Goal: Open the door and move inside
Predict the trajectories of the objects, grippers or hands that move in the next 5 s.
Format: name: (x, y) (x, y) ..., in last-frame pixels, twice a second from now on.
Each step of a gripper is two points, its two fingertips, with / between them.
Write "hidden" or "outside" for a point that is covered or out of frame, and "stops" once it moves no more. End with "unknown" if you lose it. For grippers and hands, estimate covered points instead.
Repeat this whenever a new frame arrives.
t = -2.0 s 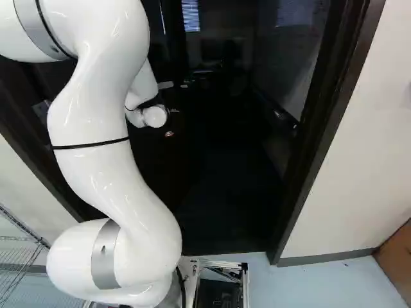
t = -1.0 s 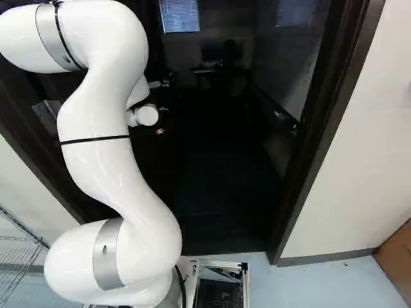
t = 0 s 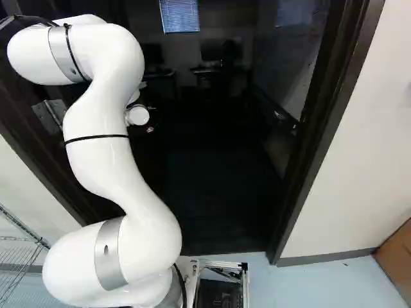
dark wooden door: (106, 95) (101, 94) (97, 94) (92, 93) stops
black robot gripper: (139, 96)/(152, 95) (137, 96)/(150, 95) (134, 96)/(147, 96) (132, 97)/(145, 96) (136, 96)/(149, 96) (139, 96)/(152, 95) (143, 96)/(158, 95) (148, 96)/(164, 96) (153, 97)/(170, 96) (158, 99)/(176, 98) (161, 101)/(180, 100)

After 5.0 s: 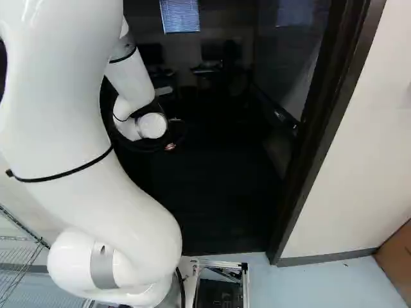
dark wooden door: (90, 93) (90, 93) (90, 93) (90, 93) (90, 93) (90, 93) (90, 93) (90, 93) (89, 94) (86, 96) (81, 100)
black robot gripper: (161, 101)/(180, 100) (165, 104)/(186, 103) (168, 107)/(189, 106) (170, 113)/(192, 112) (172, 119)/(195, 119) (174, 127)/(198, 127) stops

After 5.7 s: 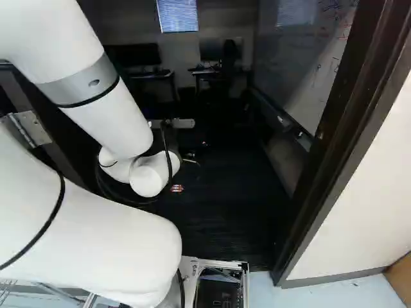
dark wooden door: (74, 105) (65, 114) (55, 125) (45, 140) (37, 159) (31, 180) (29, 198) (27, 216) (25, 234) (26, 249) (28, 264)

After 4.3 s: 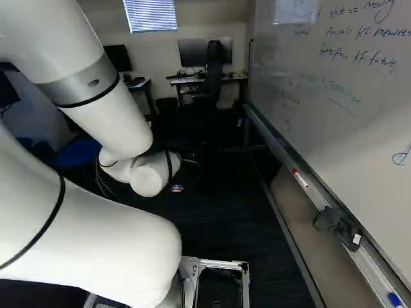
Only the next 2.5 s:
dark wooden door: (25, 244) (27, 258) (28, 271) (27, 280) (26, 288) (24, 293)

